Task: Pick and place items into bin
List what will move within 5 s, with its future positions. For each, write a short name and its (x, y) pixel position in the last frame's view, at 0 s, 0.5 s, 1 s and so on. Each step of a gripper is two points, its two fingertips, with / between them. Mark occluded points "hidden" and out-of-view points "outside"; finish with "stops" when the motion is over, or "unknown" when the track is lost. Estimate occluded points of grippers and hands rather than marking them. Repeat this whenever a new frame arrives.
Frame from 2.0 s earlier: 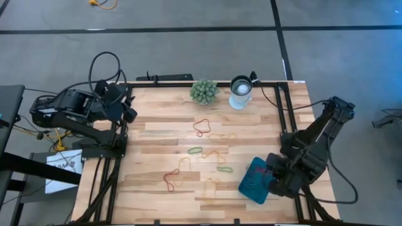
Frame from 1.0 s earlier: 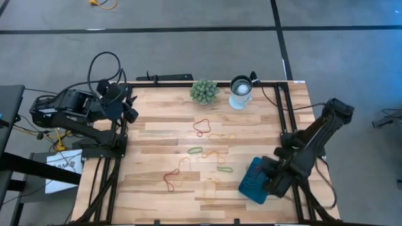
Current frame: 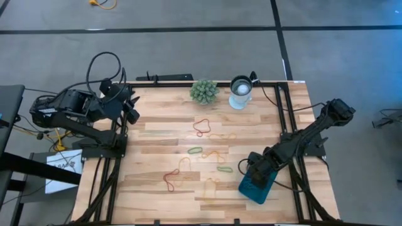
robot's left gripper: (136, 92)/(139, 96) (135, 92)/(139, 97) (134, 93)/(138, 97) (142, 110)/(145, 114) (155, 136)/(156, 140) (165, 156)/(165, 159) (173, 166)/(174, 171) (171, 170)/(172, 175) (170, 169)/(170, 171) stops
robot's right gripper: (259, 175)/(260, 172) (259, 179)/(260, 176) (259, 175)/(260, 172) (235, 155)/(236, 151) (230, 136)/(231, 133) (215, 136)/(216, 133) (213, 136)/(214, 133) (213, 137)/(213, 134) (212, 141)/(213, 138) (214, 151)/(214, 147) (215, 153)/(215, 149)

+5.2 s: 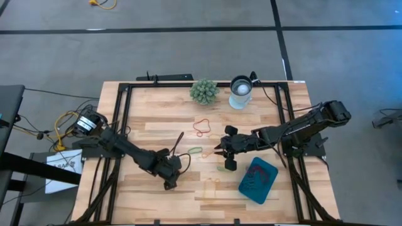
red rubber band: (171, 180) (171, 180) (171, 180) (171, 180) (171, 180) hidden hidden hidden (237, 170) (263, 175) (264, 175)
robot's left gripper: (173, 171)/(173, 171) (174, 168)/(174, 169) (169, 165)/(170, 171) (163, 169)/(165, 175) (163, 171)/(165, 177) (165, 174)/(165, 177) (168, 174)/(168, 174) (185, 159)/(185, 159) (231, 163)/(231, 163) (259, 173)/(259, 173) (260, 174)/(260, 174)
robot's right gripper: (215, 153)/(215, 149) (216, 153)/(216, 149) (216, 148)/(216, 145) (215, 146)/(216, 143) (215, 146)/(215, 142) (217, 147)/(218, 144) (216, 152)/(217, 149) (224, 150)/(225, 147) (254, 154)/(256, 150) (262, 150)/(264, 147) (262, 150)/(264, 147)

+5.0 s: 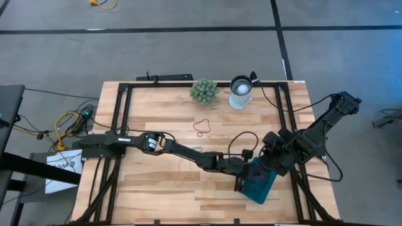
red rubber band: (264, 175) (262, 175) (257, 174) stops
robot's left gripper: (260, 174)/(260, 174) (262, 173)/(260, 178) (255, 169)/(253, 176) (214, 142)/(212, 147) (169, 110)/(171, 116) (159, 127)/(162, 132) (158, 134)/(160, 138) stops
robot's right gripper: (262, 150)/(264, 147) (262, 150)/(264, 148) (261, 150)/(264, 148) (259, 146)/(261, 143) (251, 143)/(253, 140) (217, 142)/(219, 138) (202, 138)/(202, 135) (197, 133)/(197, 130) (200, 133)/(201, 130) (199, 133)/(200, 131) (201, 134)/(201, 134)

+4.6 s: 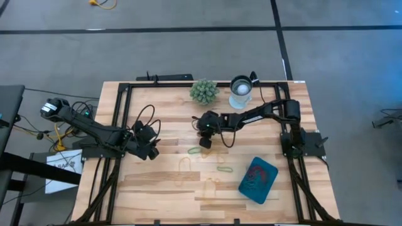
red rubber band: (202, 127) (203, 132) (239, 153) (252, 172) (255, 173) (255, 174) hidden hidden hidden (257, 175) (257, 175)
robot's left gripper: (158, 135)/(160, 139) (158, 135)/(160, 139) (158, 135)/(160, 139) (158, 135)/(161, 139) (158, 134)/(160, 138) (158, 133)/(160, 137) (158, 133)/(160, 138) (160, 136)/(163, 140) (177, 153)/(179, 157) (183, 158)/(185, 162) (183, 168)/(185, 172)
robot's right gripper: (199, 133)/(200, 130) (202, 134)/(202, 134) (238, 149)/(238, 149) (256, 174)/(256, 174) (262, 177)/(262, 177) (262, 175)/(262, 174) (258, 176)/(261, 171) (250, 166)/(253, 161) (236, 137)/(239, 132) (233, 135)/(236, 130) (232, 136)/(236, 131)

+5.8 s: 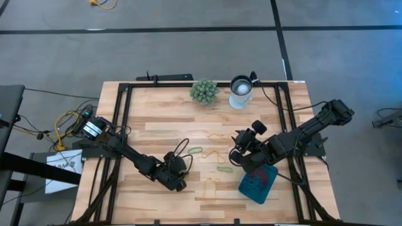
yellow rubber band: (183, 171) (183, 171) (187, 165) (192, 163) (192, 163) (192, 163) (192, 163) (192, 163) (198, 162) (223, 164) (256, 170)
robot's left gripper: (183, 167)/(185, 171) (183, 166)/(183, 166) (186, 156)/(186, 156) (193, 155)/(193, 155) (193, 156)/(193, 156) (192, 156)/(192, 156) (193, 156)/(193, 156) (193, 155)/(193, 155) (193, 152)/(193, 152) (181, 142)/(182, 144) (176, 135)/(177, 137)
robot's right gripper: (232, 136)/(236, 131) (232, 136)/(236, 131) (232, 136)/(235, 131) (212, 157)/(214, 152) (196, 157)/(197, 151) (201, 156)/(202, 150) (195, 157)/(195, 152) (195, 157)/(195, 153) (196, 155)/(196, 155) (222, 156)/(222, 156) (257, 163)/(257, 163)

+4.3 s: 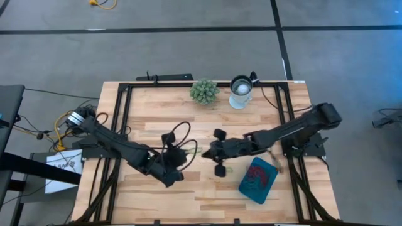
yellow rubber band: (201, 161) (256, 168) (254, 173) (256, 173) (257, 172) (257, 172) (257, 174) (258, 177) (259, 177) hidden (259, 177)
robot's left gripper: (188, 150)/(189, 152) (177, 137)/(178, 138) stops
robot's right gripper: (202, 156)/(202, 156) (250, 161)/(250, 161) (262, 170)/(262, 170) (271, 171)/(271, 171) (269, 167)/(270, 167) (263, 172)/(266, 169) (264, 177)/(267, 173) (261, 177)/(264, 172) (260, 177)/(263, 174) (251, 170)/(254, 165) (230, 140)/(232, 136)

